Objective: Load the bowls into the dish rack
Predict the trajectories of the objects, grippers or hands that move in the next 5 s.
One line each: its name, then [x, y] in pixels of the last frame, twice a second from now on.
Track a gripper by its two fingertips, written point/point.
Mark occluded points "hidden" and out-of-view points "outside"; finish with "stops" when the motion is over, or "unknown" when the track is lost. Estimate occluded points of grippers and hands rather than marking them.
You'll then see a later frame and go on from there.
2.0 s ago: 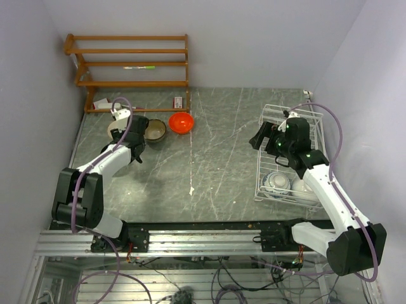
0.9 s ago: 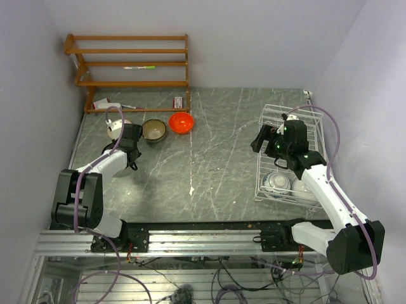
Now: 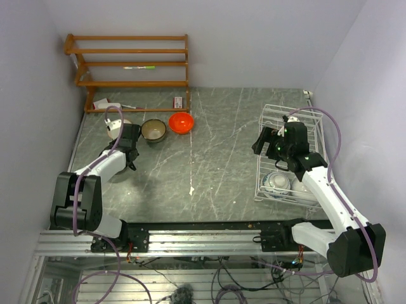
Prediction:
tan bowl with black interior: [114, 156] [135, 147] [173, 122] [189, 97] [214, 98] [242, 96] [255, 95] [256, 93] [261, 90] [273, 92] [281, 89]
robot's left gripper: [125, 156]/[125, 156] [150, 142]/[150, 142] [177, 117]/[177, 117] [179, 92]/[179, 92] [206, 98]/[206, 98] [243, 97]/[242, 97] [247, 96]/[246, 96] [246, 94]/[245, 94] [247, 87]/[247, 87] [259, 92]/[258, 92] [266, 95]/[266, 95]
robot's right gripper: [253, 146]/[273, 151] [251, 147]/[270, 152] [243, 145]/[258, 147] [238, 137]/[243, 134] [262, 128]/[250, 121] [265, 130]/[250, 127] [266, 115]/[253, 112] [275, 103]/[261, 97] [283, 99]/[265, 92] [289, 98]/[274, 92] [296, 91]/[294, 90]

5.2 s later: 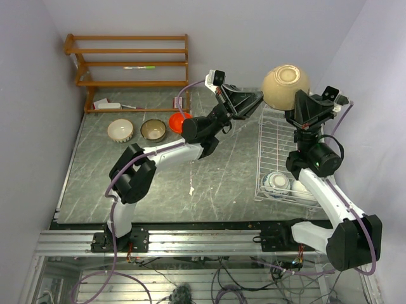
tan bowl with black interior: [285, 87] [272, 91] [280, 86] [288, 101] [288, 117] [286, 125] [281, 124] [272, 125] [274, 127] [276, 125] [277, 122]
robot's left gripper: [266, 94]/[265, 94] [267, 93]/[256, 91] [263, 104]/[249, 99] [241, 116]/[232, 109] [231, 118]/[221, 112] [222, 117]/[213, 112] [219, 118]/[210, 113] [211, 117]/[201, 112] [208, 117]/[200, 113] stops
robot's right gripper: [294, 89]/[292, 88] [279, 91]/[276, 90] [279, 86]/[277, 86] [296, 90]/[294, 90] [291, 114]/[289, 115] [287, 118]/[286, 119] [285, 114]/[285, 115] [273, 116]/[273, 118] [274, 120]/[273, 121] [277, 121]/[275, 127] [278, 123]/[276, 130]

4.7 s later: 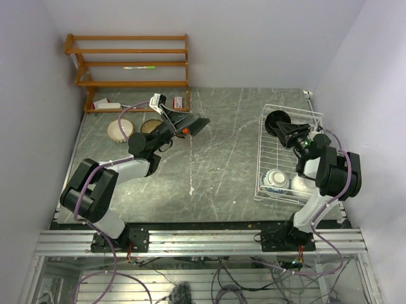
robot's left gripper: [208, 120]/[200, 115] [208, 121]/[200, 115] [206, 122]/[198, 116] [201, 124]/[194, 118] [200, 127]/[193, 120] [199, 128]/[192, 121] [198, 129]/[192, 122] [197, 130]/[191, 123] [195, 129]/[188, 122] stops
robot's right gripper: [278, 122]/[276, 128] [285, 113]/[286, 122] [270, 109]/[280, 116] [269, 124]/[276, 126] [267, 128]/[276, 129] [266, 129]/[274, 129] [268, 130]/[276, 130] [271, 127]/[272, 127] [267, 124]/[268, 124] [278, 124]/[279, 124] [277, 118]/[277, 118]

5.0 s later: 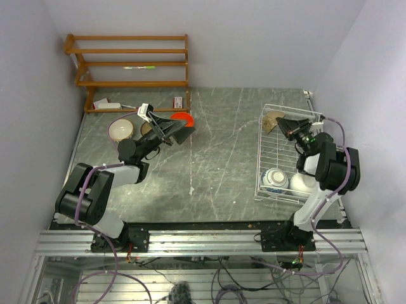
tan bowl with black interior: [273, 122] [275, 123] [279, 125] [276, 129] [275, 130] [275, 130] [275, 131] [276, 143] [272, 154] [272, 159] [272, 160]
robot's left gripper: [193, 128]/[187, 121] [194, 129]/[187, 121] [194, 129]/[187, 121] [194, 129]/[188, 122] [194, 130]/[188, 122] [195, 132]/[190, 125] [192, 133]/[187, 125] [192, 134]/[186, 126] [190, 136]/[185, 128] [188, 136]/[184, 128] [181, 113]/[187, 106]
robot's right gripper: [277, 118]/[277, 119] [281, 121]/[281, 122] [285, 123]/[285, 126] [286, 133]/[287, 137] [293, 120]/[298, 131] [277, 113]/[290, 122] [276, 117]/[289, 125] [274, 130]/[288, 137] [270, 141]/[285, 148] [269, 144]/[284, 151] [270, 136]/[286, 144]

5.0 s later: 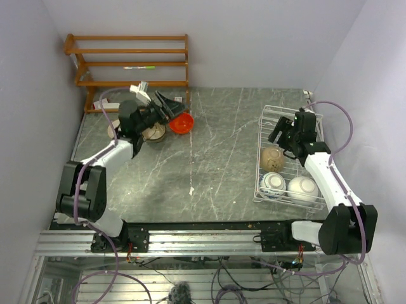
dark bowl with patterned rim: [154, 130] [154, 130] hidden hidden [159, 129] [186, 122] [214, 115] [256, 117] [278, 122] [281, 130] [276, 134]
robot's left gripper: [180, 113]/[187, 106] [146, 125]/[163, 120] [151, 137]/[167, 137] [155, 137]/[162, 138] [158, 136]/[158, 136] [180, 121]/[181, 121] [217, 113]/[217, 113] [260, 110]/[260, 109] [279, 119]/[279, 118] [279, 127]/[279, 127] [275, 130]/[275, 130]
robot's right gripper: [270, 136]/[286, 144] [264, 134]/[280, 140] [260, 139]/[276, 144] [261, 139]/[277, 144] [263, 140]/[280, 145] [261, 139]/[279, 145] [269, 123]/[289, 131] [282, 106]/[301, 116] [280, 110]/[299, 121] [278, 113]/[298, 123] [277, 117]/[297, 127]

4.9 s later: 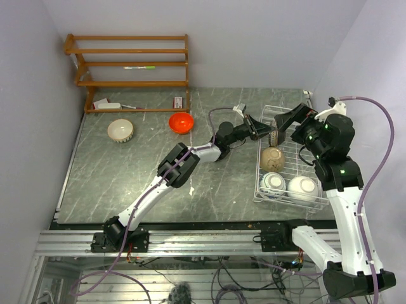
dark bowl with patterned rim: [277, 134] [273, 134] [273, 133] [277, 134] [280, 135] [281, 135] [281, 136] [282, 136] [290, 141] [302, 149] [303, 150]
robot's left gripper: [276, 130]/[276, 130] [270, 129]/[270, 129] [263, 132]/[263, 130] [257, 139]/[259, 132] [253, 129]/[259, 122] [199, 115]/[214, 110] [142, 122]/[160, 114] [134, 126]/[152, 118] stops
robot's right gripper: [277, 116]/[297, 126] [272, 125]/[292, 135] [272, 126]/[291, 137] [271, 128]/[290, 138] [272, 126]/[291, 137] [276, 118]/[295, 129] [278, 125]/[298, 137] [278, 123]/[297, 133] [289, 132]/[308, 144] [299, 146]/[317, 161] [298, 122]/[317, 136]

